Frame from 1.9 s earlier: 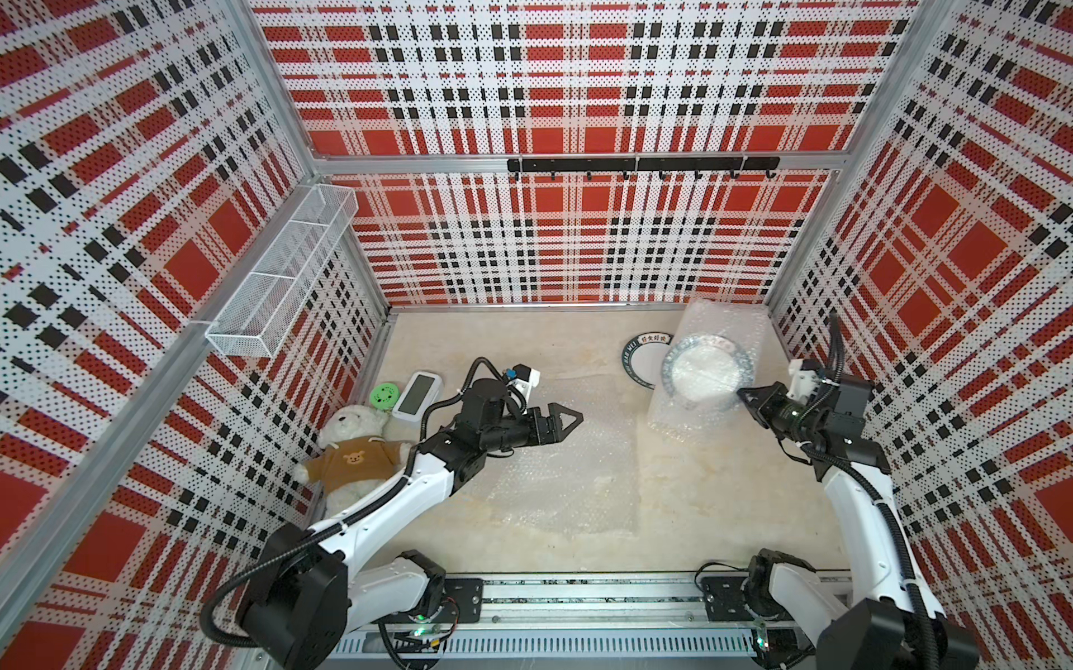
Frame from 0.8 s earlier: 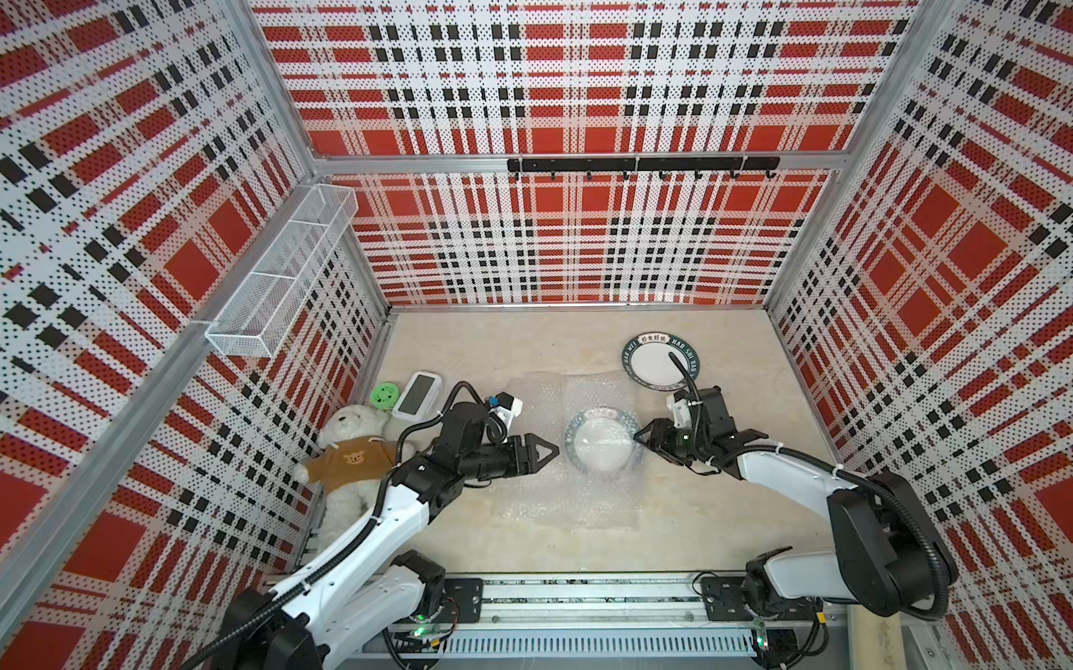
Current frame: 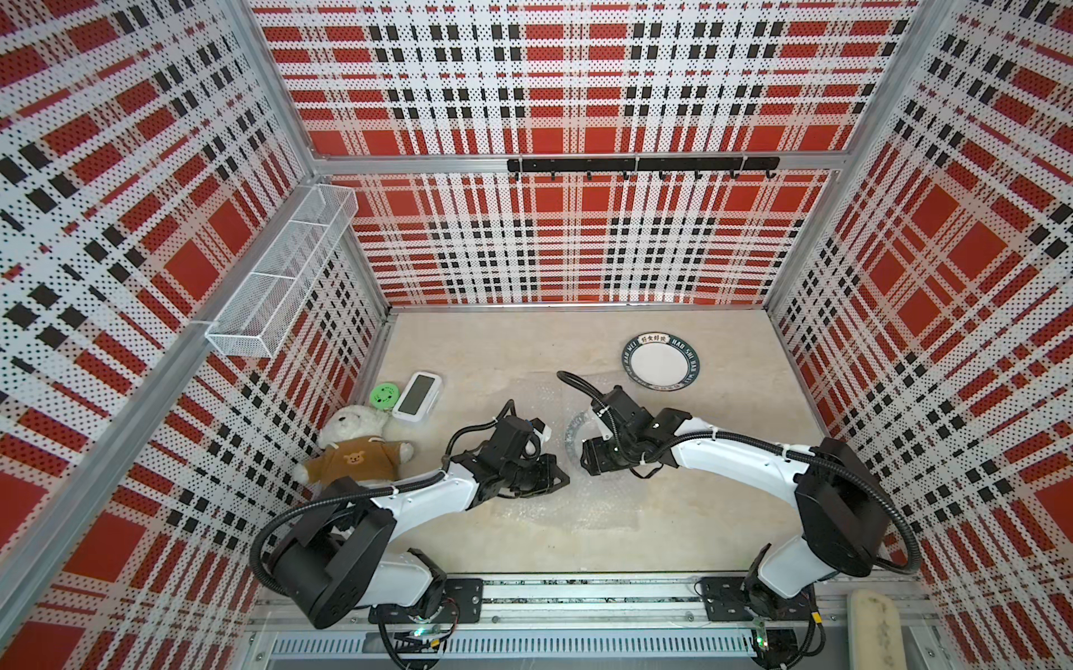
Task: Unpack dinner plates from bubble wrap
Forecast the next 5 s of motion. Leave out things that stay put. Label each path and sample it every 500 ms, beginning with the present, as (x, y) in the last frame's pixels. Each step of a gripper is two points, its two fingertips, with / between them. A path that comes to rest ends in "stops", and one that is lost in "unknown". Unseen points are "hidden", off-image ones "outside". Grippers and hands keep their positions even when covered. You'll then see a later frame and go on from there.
white plate with green lettered rim: (602, 441) (602, 441) (602, 441) (602, 441) (605, 444) (630, 457) stops
clear bubble wrap sheet: (602, 439) (602, 439) (602, 439) (602, 439) (604, 442) (624, 456) stops
robot's left gripper: (567, 482)/(570, 481) (567, 494)/(568, 493) (587, 471)/(589, 471) (581, 498)/(583, 498) (580, 497)/(582, 496) (582, 490)/(583, 489) (582, 490)/(583, 489) (580, 493)/(581, 493) stops
robot's right gripper: (582, 463)/(607, 457) (585, 467)/(603, 463) (595, 464)/(596, 464) (595, 460)/(595, 460) (608, 430)/(609, 430) (642, 434)/(643, 434) (634, 425)/(644, 425) (595, 432)/(624, 421) (608, 449)/(629, 439) (614, 451)/(627, 445) (621, 446)/(622, 446)

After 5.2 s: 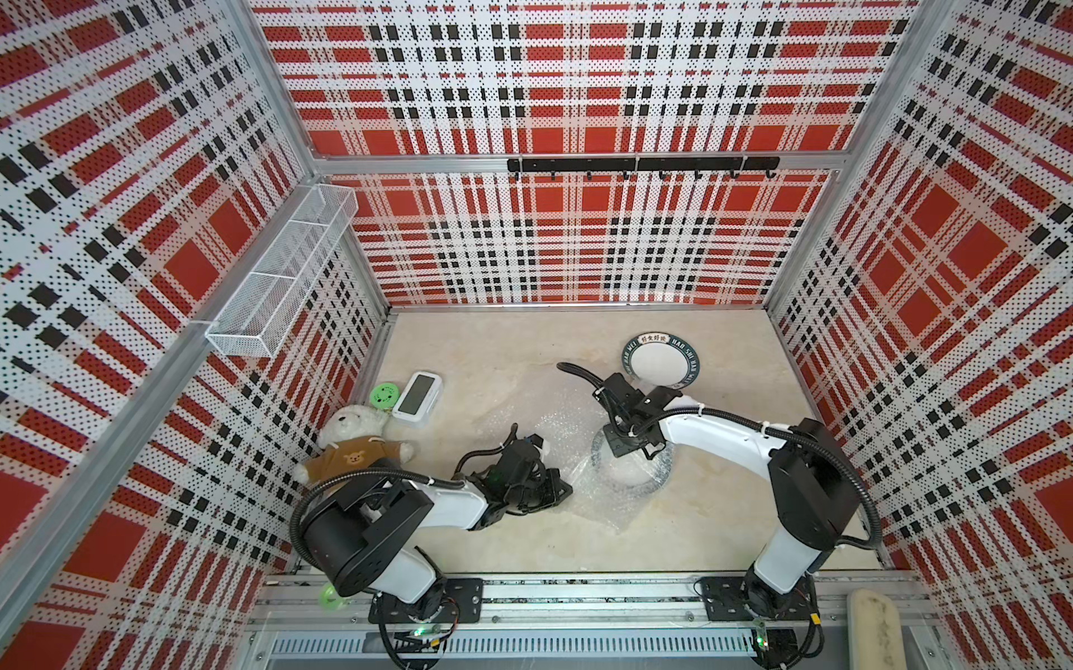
robot's left gripper: (569, 491)/(570, 490) (563, 486)/(565, 486) (572, 458)/(574, 457) (575, 474)/(577, 474) (566, 481)/(568, 481) (569, 477)/(570, 477) (566, 477)/(568, 476) (573, 451)/(575, 451) (580, 462)/(582, 462) (574, 470)/(575, 470) (570, 467)/(572, 467)

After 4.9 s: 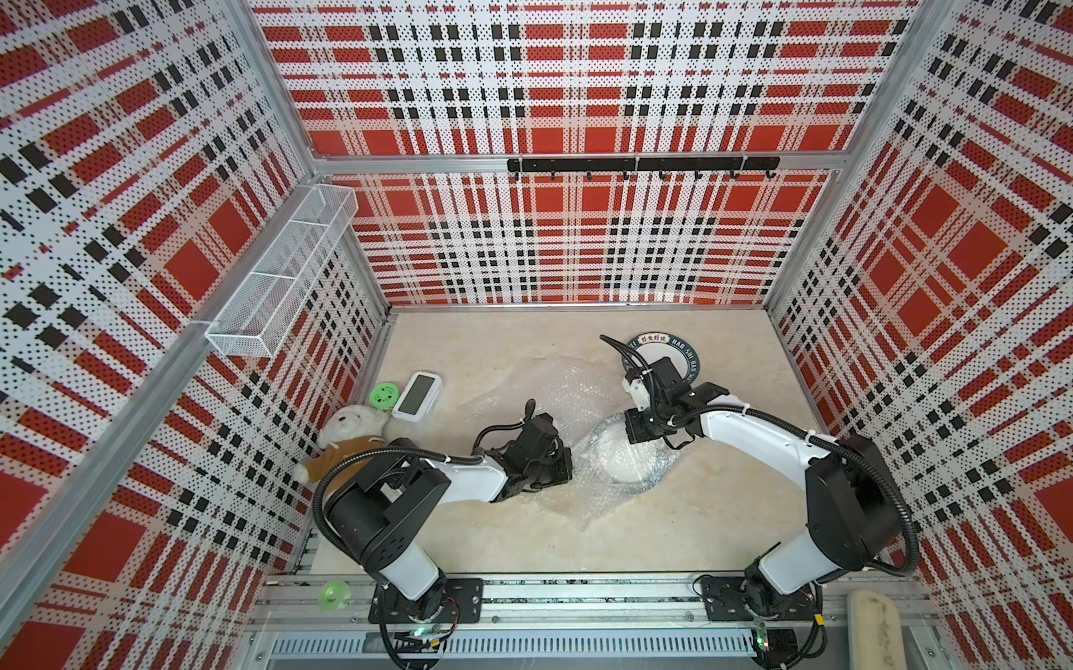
robot's left gripper: (572, 468)/(574, 468) (567, 466)/(569, 465) (567, 471)/(574, 469) (570, 453)/(595, 452) (592, 449)/(618, 456) (604, 455)/(620, 461) (617, 462)/(619, 463) (626, 472)/(627, 473) (653, 501)/(669, 511) (599, 443)/(623, 453) (591, 423)/(614, 428)
robot's right gripper: (628, 430)/(629, 430) (640, 428)/(641, 428) (624, 432)/(634, 431) (624, 423)/(631, 422) (623, 427)/(630, 426) (621, 430)/(629, 429) (622, 433)/(624, 433) (621, 438)/(622, 438) (615, 422)/(616, 422) (641, 376)/(654, 378) (651, 446)/(671, 455)

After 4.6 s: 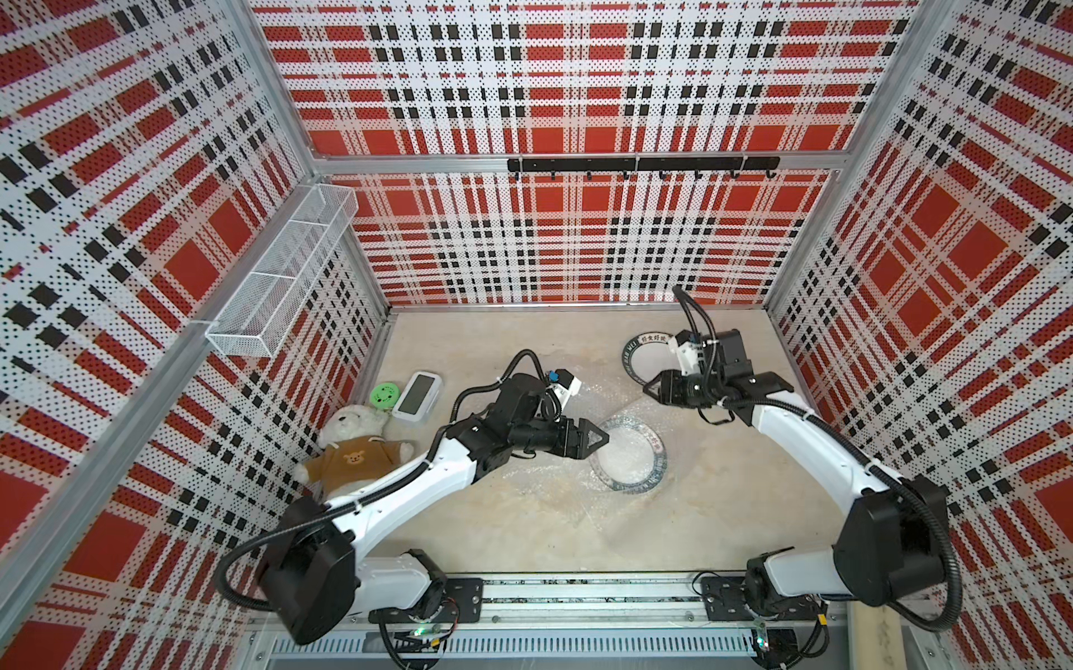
white plate with green lettered rim: (627, 454) (629, 454) (630, 454) (624, 456) (622, 461) (619, 422) (620, 419) (614, 419) (619, 387) (626, 364) (625, 380)
clear bubble wrap sheet: (624, 449) (625, 448) (627, 447) (620, 449) (617, 454) (614, 415) (617, 412) (612, 412) (617, 389) (621, 371) (608, 380)
robot's left gripper: (583, 435)/(609, 441) (594, 421)/(615, 426) (597, 433)/(607, 436) (587, 449)/(591, 449) (588, 455)/(591, 454) (580, 424)/(582, 423) (581, 422)/(583, 421) (572, 426)/(582, 420) (549, 453)/(578, 456) (530, 437)/(571, 441) (491, 383)/(525, 374)
robot's right gripper: (643, 389)/(657, 392) (653, 448)/(674, 458) (650, 449)/(670, 461) (636, 418)/(653, 428) (653, 408)/(673, 418) (654, 425)/(670, 435) (643, 424)/(648, 427) (641, 422)/(642, 423) (644, 376)/(645, 377) (656, 369)/(657, 370) (663, 383)/(664, 384)

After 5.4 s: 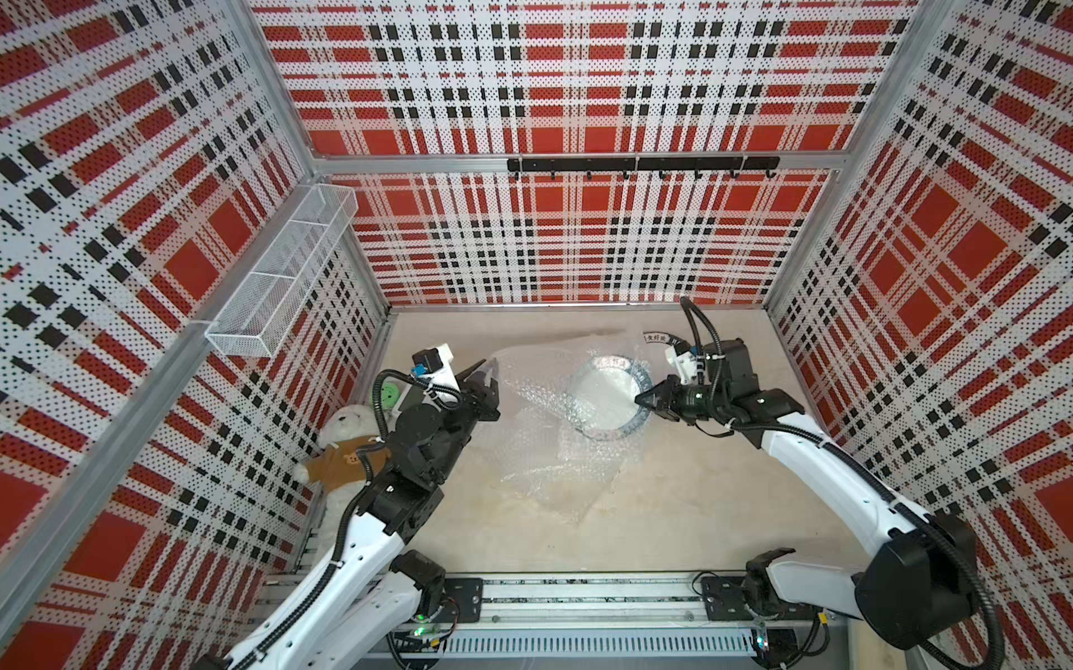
white plate with green lettered rim: (610, 397) (600, 414) (589, 431) stops
clear bubble wrap sheet: (578, 395) (579, 409) (580, 423) (577, 425) (578, 432) (582, 424) (613, 413) (622, 425) (629, 439) stops
robot's left gripper: (488, 363)/(498, 361) (553, 396)/(555, 397) (562, 408)/(564, 409) (572, 447)/(574, 448) (585, 464)/(587, 466) (582, 458)/(596, 466) (555, 423)/(590, 444) (541, 438)/(580, 448) (550, 459)/(584, 470) (561, 460)/(585, 469) (558, 465)/(567, 468)
robot's right gripper: (636, 400)/(637, 401) (611, 431)/(612, 432) (608, 425)/(626, 435) (610, 398)/(636, 405) (578, 432)/(598, 435) (596, 433)/(596, 433) (649, 407)/(650, 407) (682, 445)/(697, 462) (683, 421)/(710, 434) (640, 438)/(669, 451) (639, 442)/(672, 455)

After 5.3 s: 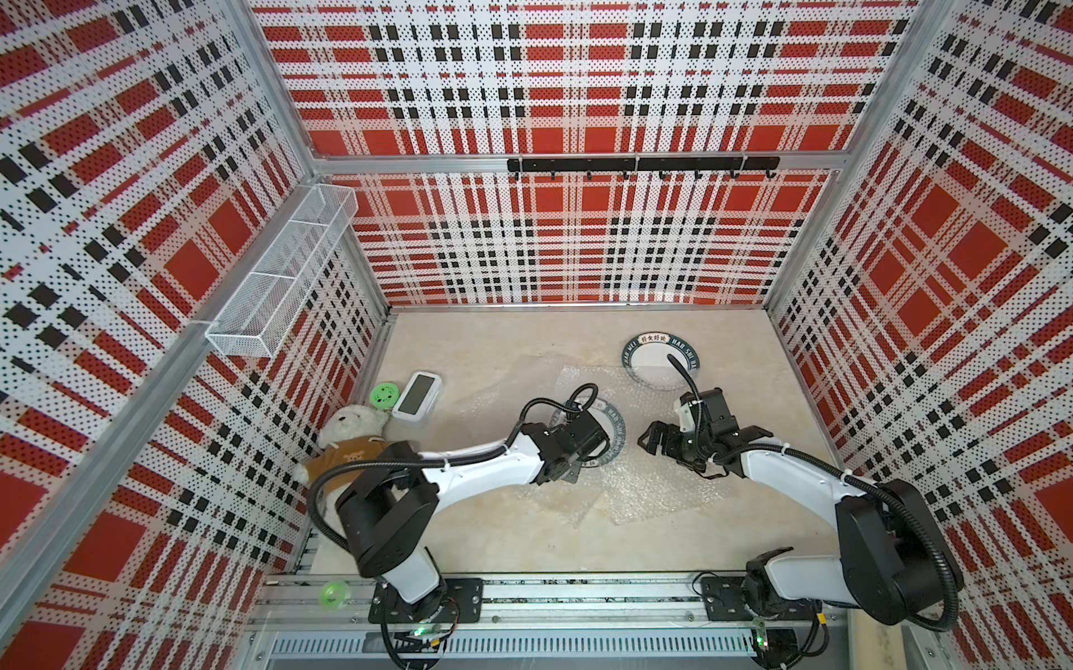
white plate with green lettered rim: (588, 432) (573, 437) (570, 438) (568, 439) (570, 439) (568, 437) (557, 432) (562, 428) (576, 424) (587, 420) (586, 420)
robot's left gripper: (555, 456)/(557, 457) (504, 468)/(506, 468) (485, 461)/(503, 452) (521, 439)/(541, 431) (529, 449)/(541, 441) (535, 446)/(540, 442) (533, 441)/(535, 440) (485, 435)/(487, 433) (532, 426)/(534, 424) (546, 420)/(548, 419) (547, 421)/(549, 419)
robot's right gripper: (639, 442)/(671, 455) (642, 447)/(677, 460) (645, 450)/(681, 464) (619, 449)/(655, 454) (600, 444)/(631, 448) (598, 444)/(628, 449) (598, 444)/(628, 449) (600, 431)/(629, 438) (611, 411)/(634, 420) (616, 414)/(624, 418) (620, 416)/(621, 416)

